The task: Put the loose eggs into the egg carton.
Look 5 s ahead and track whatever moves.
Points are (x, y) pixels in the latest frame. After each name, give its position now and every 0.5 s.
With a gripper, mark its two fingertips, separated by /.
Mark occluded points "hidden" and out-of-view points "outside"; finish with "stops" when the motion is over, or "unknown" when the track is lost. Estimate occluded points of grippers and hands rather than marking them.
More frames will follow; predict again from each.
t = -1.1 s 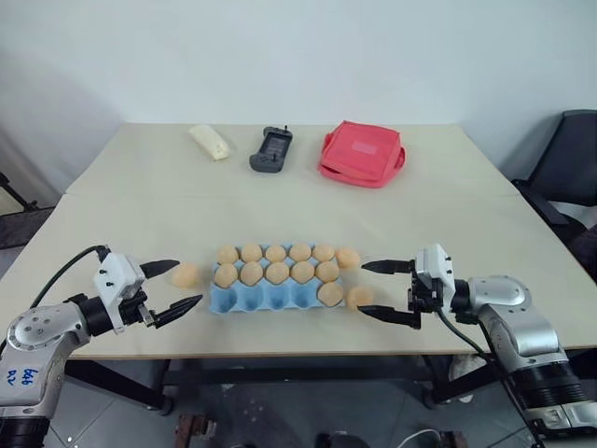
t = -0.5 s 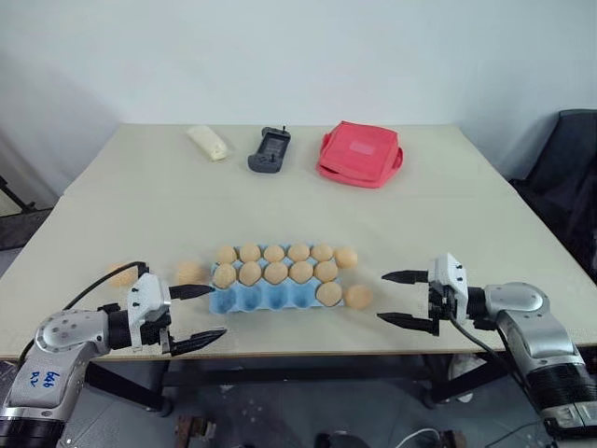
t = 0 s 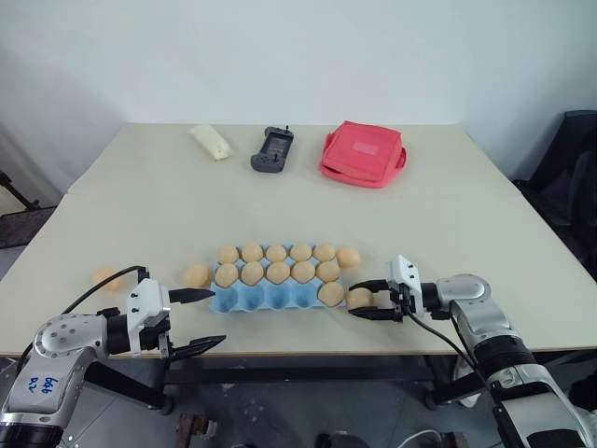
brown egg: (360, 299) (332, 290) (304, 284) (301, 293) (296, 292) stops
brown egg: (348, 259) hidden hidden (345, 259) (340, 257) (341, 255) (334, 256) (276, 273) (265, 295) stops
brown egg: (197, 276) (196, 276) (195, 276) (194, 277) (190, 278) (186, 279) stops
brown egg: (107, 279) (115, 276) (121, 274) (111, 277) (101, 282) (96, 284) stops
left gripper: (215, 293)/(227, 337) (215, 289)/(227, 333) (215, 284)/(230, 325) (226, 277)/(243, 316) (235, 270)/(253, 309) (230, 272)/(249, 310) (218, 277)/(239, 313) (188, 287)/(212, 317) (176, 289)/(201, 319) (129, 308)/(163, 328) (144, 281)/(178, 297)
right gripper: (349, 288)/(348, 311) (321, 279)/(319, 303) (306, 264)/(302, 293) (369, 252)/(355, 285) (371, 248)/(357, 277) (352, 243)/(341, 268) (337, 245)/(328, 265) (279, 259)/(273, 286) (281, 255)/(277, 296) (331, 251)/(327, 293) (343, 257)/(339, 297)

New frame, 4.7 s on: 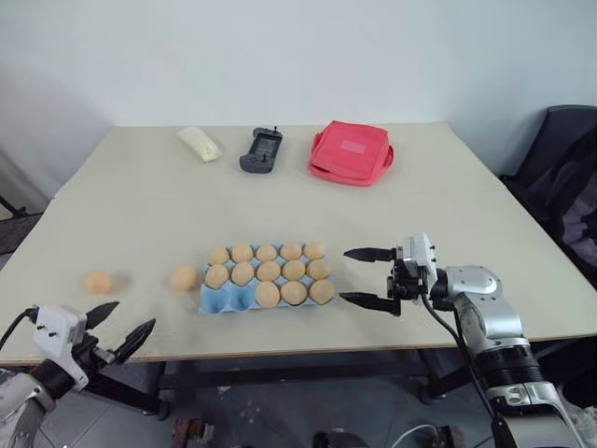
brown egg: (185, 279) (180, 281) (179, 279) (214, 284) (237, 291) (245, 294) stops
brown egg: (98, 282) (93, 285) (99, 281) (102, 280) (101, 280) (103, 279) (107, 278) (99, 281) (114, 265) (197, 280) (216, 294)
left gripper: (119, 301)/(156, 319) (160, 268)/(193, 282) (177, 267)/(198, 273) (218, 270)/(233, 283) (209, 272)/(229, 296) (119, 294)/(156, 307) (63, 291)/(109, 289) (76, 263)/(118, 256) (111, 250)/(137, 251) (205, 263)/(220, 279) (186, 275)/(205, 305)
right gripper: (343, 254)/(339, 294) (343, 259)/(339, 300) (341, 261)/(334, 302) (339, 262)/(331, 302) (336, 261)/(328, 301) (324, 259)/(318, 302) (315, 256)/(310, 301) (313, 255)/(309, 300) (313, 252)/(306, 297) (313, 250)/(307, 295) (329, 258)/(323, 300)

